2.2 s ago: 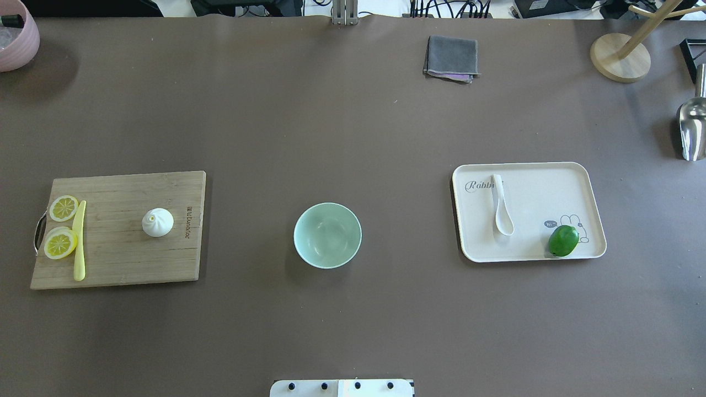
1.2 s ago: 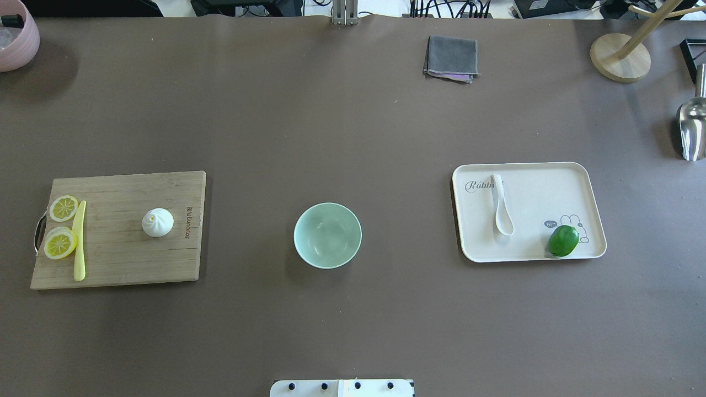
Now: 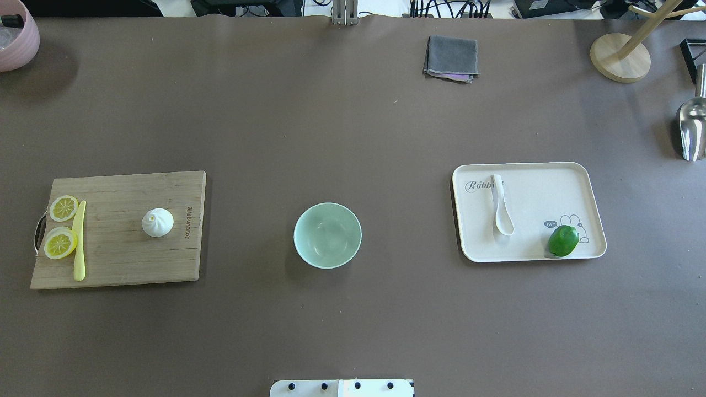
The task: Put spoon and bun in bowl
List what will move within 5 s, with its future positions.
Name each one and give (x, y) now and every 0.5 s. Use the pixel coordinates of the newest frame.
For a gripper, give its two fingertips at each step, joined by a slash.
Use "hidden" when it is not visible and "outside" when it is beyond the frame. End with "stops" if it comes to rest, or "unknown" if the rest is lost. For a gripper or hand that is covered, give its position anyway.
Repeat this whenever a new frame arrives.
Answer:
white steamed bun: (158, 222) (158, 222) (158, 222) (158, 222) (158, 222) (158, 222) (158, 222) (158, 222) (158, 222) (161, 221) (183, 214)
robot's left gripper: outside outside outside (58, 126)/(92, 127) (118, 163)/(153, 168) (130, 184)/(165, 191) (138, 203)/(172, 213) (132, 213)/(165, 227) (135, 215)/(167, 229) (150, 220)/(173, 230) (172, 220)/(181, 224)
robot's right gripper: outside (685, 70)/outside (598, 87)/(642, 81) (538, 115)/(582, 114) (519, 137)/(563, 137) stops

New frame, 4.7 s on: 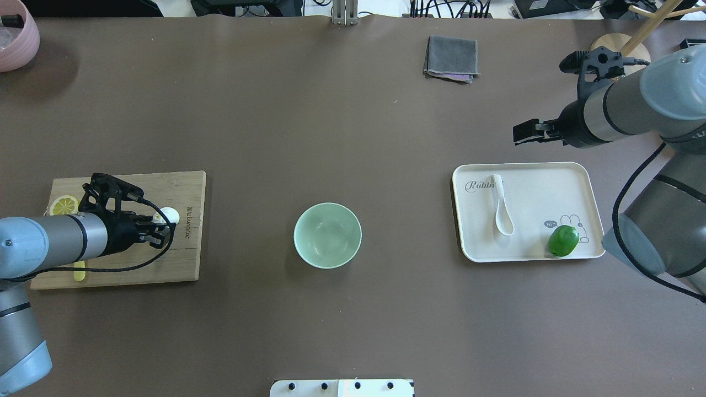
white steamed bun: (165, 219) (197, 210) (264, 189) (320, 213) (322, 231) (322, 240) stops
white soup spoon: (502, 207) (502, 207) (502, 207) (502, 207) (502, 207) (502, 207) (502, 207) (502, 207) (500, 206) (499, 206) (482, 198)
robot's left gripper: (155, 220)/(175, 229) (193, 215)/(199, 218) (264, 191)/(270, 193) (314, 214)/(329, 217) (309, 224)/(349, 235) (291, 208)/(330, 219) (194, 160)/(231, 171) (155, 144)/(191, 158) stops
robot's right gripper: (517, 140)/(561, 140) (517, 140)/(561, 139) (516, 140)/(560, 140) (516, 141)/(560, 140) (515, 141)/(559, 140) (511, 145)/(555, 144) (499, 164)/(540, 162) (494, 184)/(527, 182) (488, 190)/(514, 189) (495, 190)/(503, 190) (480, 181)/(487, 181)

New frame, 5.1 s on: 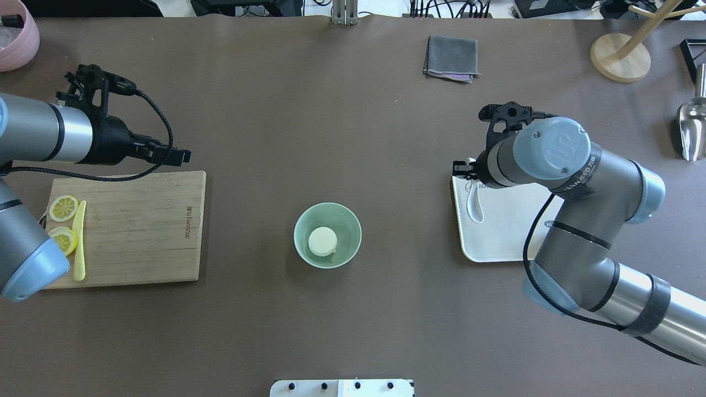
white soup spoon: (474, 194) (404, 195) (357, 213) (354, 214) (350, 225) stops
robot's left gripper: (152, 143)/(188, 157) (152, 143)/(189, 157) (155, 145)/(192, 159) (158, 147)/(194, 160) (158, 147)/(194, 159) (158, 147)/(194, 160) (142, 140)/(178, 152) (28, 96)/(65, 114) outside outside outside
robot's right gripper: (468, 175)/(475, 175) (404, 171)/(411, 174) (369, 190)/(376, 194) (355, 193)/(362, 197) (353, 202)/(360, 206) (343, 200)/(370, 213) (369, 175)/(419, 186) (484, 145)/(537, 137) (628, 131)/(676, 113) outside outside

